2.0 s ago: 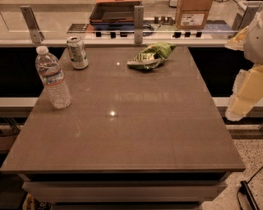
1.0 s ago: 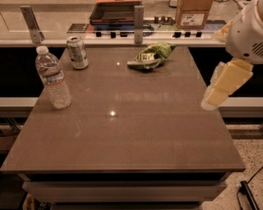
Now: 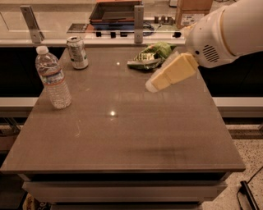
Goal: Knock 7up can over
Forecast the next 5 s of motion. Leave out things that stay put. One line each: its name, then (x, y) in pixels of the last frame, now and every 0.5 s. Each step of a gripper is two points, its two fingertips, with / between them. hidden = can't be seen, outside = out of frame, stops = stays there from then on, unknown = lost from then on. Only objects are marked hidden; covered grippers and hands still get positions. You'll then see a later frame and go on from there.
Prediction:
robot gripper: (150, 87)/(182, 31) (148, 81)/(182, 25) (149, 75)/(184, 19) (140, 61)/(174, 12) (128, 53)/(160, 12) (115, 48)/(144, 15) (99, 46)/(127, 16) (92, 45)/(121, 18) (93, 44)/(120, 17) (87, 49)/(110, 24) (81, 53)/(100, 30)

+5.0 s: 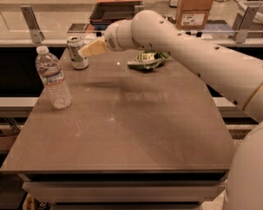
robot gripper: (81, 53)/(100, 30) (74, 54)/(90, 34) (68, 55)/(85, 36) (64, 56)/(80, 38) (58, 58)/(76, 39) (61, 53)/(71, 42) (63, 51)/(69, 43) (61, 51)/(68, 43) (61, 51)/(68, 43) (65, 50)/(71, 42) (68, 48)/(74, 41)

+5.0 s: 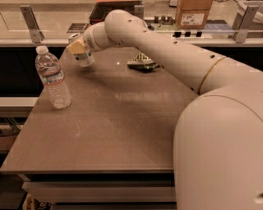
silver and green 7up can: (82, 50) (85, 50) (88, 51) (90, 55) (92, 59) (93, 63) (92, 64) (91, 64) (91, 64) stops
robot gripper: (68, 48)/(74, 41) (71, 48)/(78, 40) (74, 49)/(80, 41) (75, 54)/(82, 46) (77, 59)/(83, 50) (77, 63)/(84, 54) (77, 66)/(83, 56) (76, 67)/(82, 57) (76, 68)/(82, 58) (75, 68)/(82, 58) (73, 69)/(80, 59)

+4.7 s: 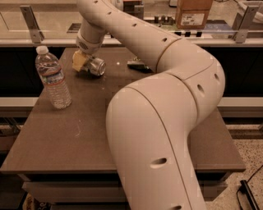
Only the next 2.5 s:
robot gripper: (75, 69)/(81, 58) (73, 69)/(79, 59) (70, 70)/(76, 60) stops

